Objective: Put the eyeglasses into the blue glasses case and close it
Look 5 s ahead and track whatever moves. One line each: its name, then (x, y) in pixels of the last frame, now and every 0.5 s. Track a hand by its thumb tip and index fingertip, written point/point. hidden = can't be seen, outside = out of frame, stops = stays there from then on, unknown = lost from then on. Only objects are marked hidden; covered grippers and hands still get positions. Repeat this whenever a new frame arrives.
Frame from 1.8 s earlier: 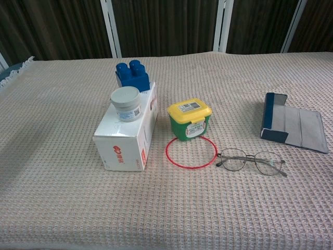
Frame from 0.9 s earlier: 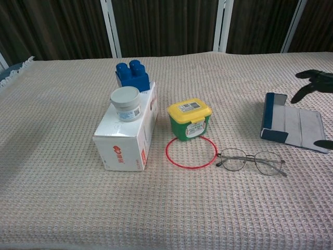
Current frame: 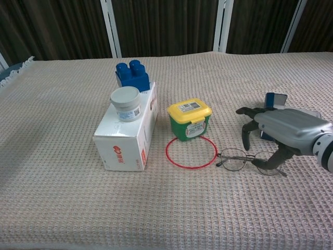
thin metal-framed eyeglasses: (251, 161) (251, 161) (251, 160) (254, 152) (305, 124) (332, 111) (318, 115) (300, 119) (290, 121) stops
grey five-fingered robot hand: (252, 162)/(247, 149) (250, 162)/(249, 155) (250, 159)/(250, 155) (253, 150)/(254, 149) (304, 120)/(305, 118) (332, 104)/(332, 102) (320, 109)/(321, 107) (303, 113)/(302, 111) (296, 114)/(286, 106) (309, 117)/(283, 91) (315, 121)/(279, 83)

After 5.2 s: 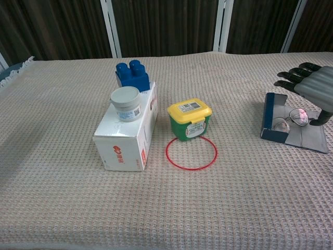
thin metal-framed eyeglasses: (290, 121) (284, 119) (275, 119) (273, 118) (273, 118) (273, 118) (273, 118) (272, 118) (262, 114) (248, 109) (238, 105)
blue folding glasses case: (292, 124) (292, 124) (292, 124) (292, 124) (292, 124) (292, 124) (292, 124) (290, 123) (280, 118) (264, 111) (251, 107)
grey five-fingered robot hand: (310, 123)/(275, 84) (297, 120)/(264, 81) (282, 115)/(251, 77) (294, 114)/(263, 74) (324, 123)/(309, 105) (332, 135)/(325, 123) (327, 138)/(321, 129) (324, 138)/(315, 128) (313, 129)/(305, 121) (294, 113)/(287, 106) (278, 108)/(272, 102)

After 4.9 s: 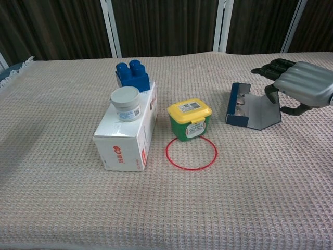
thin metal-framed eyeglasses: (238, 105) (237, 105) (235, 103) (243, 108) (258, 122) (259, 125) (255, 123) hidden hidden hidden hidden
blue folding glasses case: (252, 107) (245, 106) (245, 104) (253, 108) (268, 122) (265, 124) (260, 123) stops
grey five-fingered robot hand: (281, 109)/(275, 103) (265, 107)/(260, 100) (269, 112)/(263, 106) (276, 118)/(272, 112) (288, 133)/(285, 128) (275, 124)/(274, 119) (261, 119)/(259, 113) (270, 116)/(242, 99) (273, 118)/(247, 99) (274, 122)/(249, 101) (271, 126)/(250, 111)

